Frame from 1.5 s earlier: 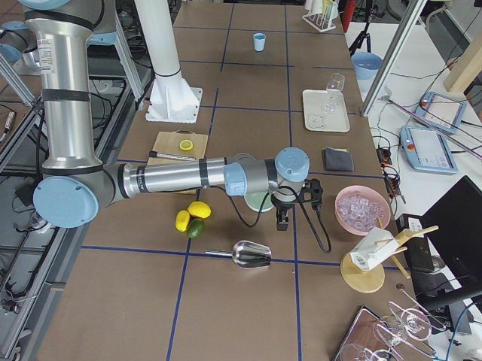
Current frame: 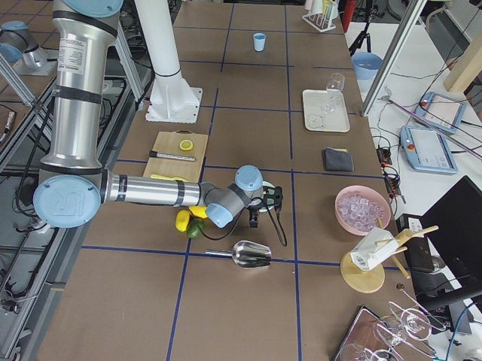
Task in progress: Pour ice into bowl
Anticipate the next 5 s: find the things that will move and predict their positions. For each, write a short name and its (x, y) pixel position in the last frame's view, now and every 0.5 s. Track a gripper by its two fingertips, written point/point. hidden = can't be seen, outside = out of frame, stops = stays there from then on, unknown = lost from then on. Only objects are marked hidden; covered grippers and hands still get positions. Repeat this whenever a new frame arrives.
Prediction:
pale green bowl: (260, 198) (262, 191) (265, 184) (268, 175) (273, 134) (278, 94) (276, 82) (270, 79) (266, 77) (263, 77) (260, 75)
robot's left gripper: outside outside/(270, 2) (269, 3)/(267, 10) (264, 8)/(262, 14) (258, 19)/(257, 25) (252, 31)/(251, 37) (253, 39)/(252, 46) (256, 38)/(255, 46) (257, 41)/(256, 49) (258, 43)/(258, 50) (261, 41)/(261, 49)
robot's right gripper: (257, 202)/(256, 223) (256, 206)/(255, 219) (256, 207)/(256, 209) (270, 177)/(270, 179) (278, 123)/(278, 125) (271, 97)/(271, 98) (268, 87)/(267, 87) (263, 84)/(263, 85) (259, 86)/(259, 87) (257, 84)/(257, 85) (253, 83)/(253, 84)

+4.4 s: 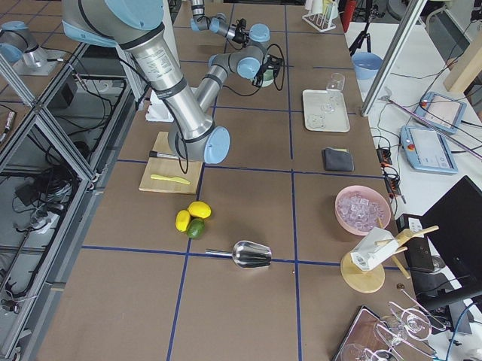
light blue cup: hidden hidden hidden (265, 34) (266, 32) (266, 31) (268, 36) (270, 40) (266, 47) stops
robot's left gripper: (257, 43)/(257, 51) (260, 41)/(261, 49) (263, 42)/(264, 48) (268, 34)/(267, 40) (268, 30)/(267, 36) (269, 32)/(267, 39) (273, 37)/(272, 45) (273, 40)/(272, 50) (270, 46)/(268, 58) (271, 43)/(268, 55) (271, 42)/(268, 52)
robot's right gripper: (258, 85)/(258, 86) (254, 83)/(254, 84) (252, 84)/(252, 84) (251, 86)/(251, 86) (255, 81)/(253, 86) (261, 72)/(257, 85) (266, 89)/(262, 104) (266, 94)/(262, 109) stops

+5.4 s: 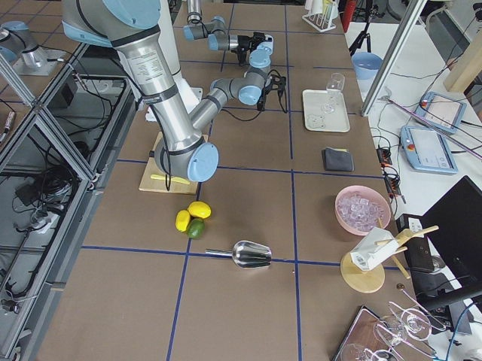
light blue cup: (266, 45) (266, 45) (265, 45) (264, 44) (263, 40) (261, 34) (259, 31) (259, 29) stops
robot's left gripper: (271, 41)/(268, 49) (271, 41)/(268, 48) (271, 41)/(268, 48) (270, 42)/(267, 49) (267, 41)/(261, 50) (265, 34)/(259, 44) (265, 27)/(259, 37) (266, 24)/(261, 34) (261, 25)/(257, 33) (262, 28)/(259, 34) (266, 27)/(264, 33)
robot's right gripper: (266, 94)/(262, 110) (266, 94)/(262, 110) (266, 94)/(262, 110) (266, 93)/(262, 109) (265, 91)/(261, 107) (263, 87)/(259, 103) (260, 83)/(256, 99) stops

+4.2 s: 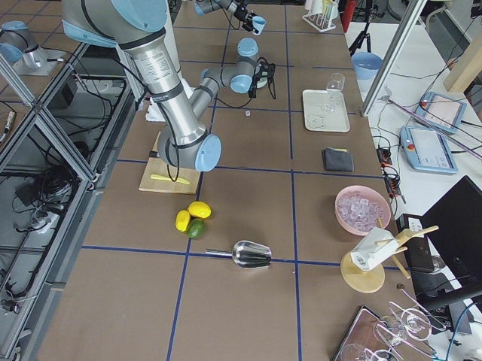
light blue cup: (258, 26) (260, 26) (262, 27) (264, 28) (266, 30) (267, 31) (267, 32) (267, 32) hidden hidden hidden
pale green bowl: (257, 78) (257, 78) (257, 78) (257, 78) (257, 78) (257, 78) (258, 78) (259, 76) (263, 71) (266, 67) (268, 65)
robot's left gripper: (261, 27)/(257, 34) (264, 28)/(262, 33) (266, 28)/(265, 34) (266, 30)/(265, 35) (268, 31)/(268, 36) (269, 32)/(269, 38) (269, 33)/(269, 38) (270, 34)/(270, 40) (269, 35)/(269, 42) (269, 38)/(269, 44) (267, 37)/(267, 45)
robot's right gripper: (258, 81)/(254, 97) (257, 81)/(254, 96) (257, 82)/(253, 97) (255, 81)/(252, 96) (259, 77)/(256, 90) (258, 80)/(255, 92) (256, 87)/(255, 90) (257, 84)/(257, 84) (261, 78)/(261, 79) (263, 74)/(263, 75) (264, 72)/(264, 73)

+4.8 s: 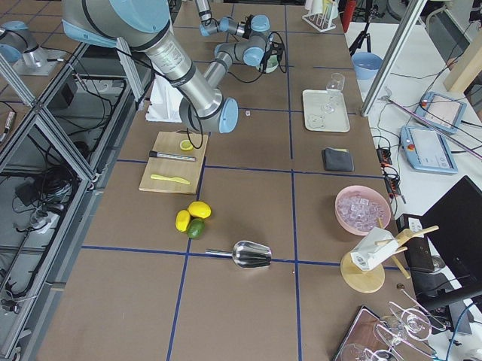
pale green bowl: (268, 64) (267, 66) (265, 68) (263, 70) (259, 83) (257, 94) (257, 130) (258, 165) (259, 186) (259, 198) (259, 198)
robot's left gripper: (268, 37)/(268, 45) (267, 37)/(267, 45) (267, 35)/(267, 43) (267, 31)/(267, 39) (270, 25)/(269, 33) (280, 13)/(278, 23) outside/(283, 12) outside/(282, 8) stops
robot's right gripper: (264, 72)/(264, 73) (265, 72)/(265, 73) (265, 74)/(265, 75) (260, 78)/(259, 79) (255, 92)/(255, 93) (254, 116)/(254, 117) (256, 145)/(256, 145) (258, 175)/(258, 176) (256, 206)/(256, 207) (255, 207)/(255, 211) (255, 203)/(256, 221)

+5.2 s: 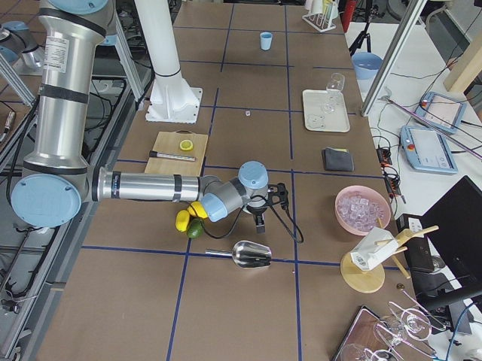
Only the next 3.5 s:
robot's left gripper: outside/(280, 6) outside/(283, 3) outside outside stops
robot's right gripper: (257, 206)/(260, 228) (261, 210)/(267, 233) (260, 212)/(265, 238) (261, 215)/(264, 242) (261, 218)/(262, 245) stops

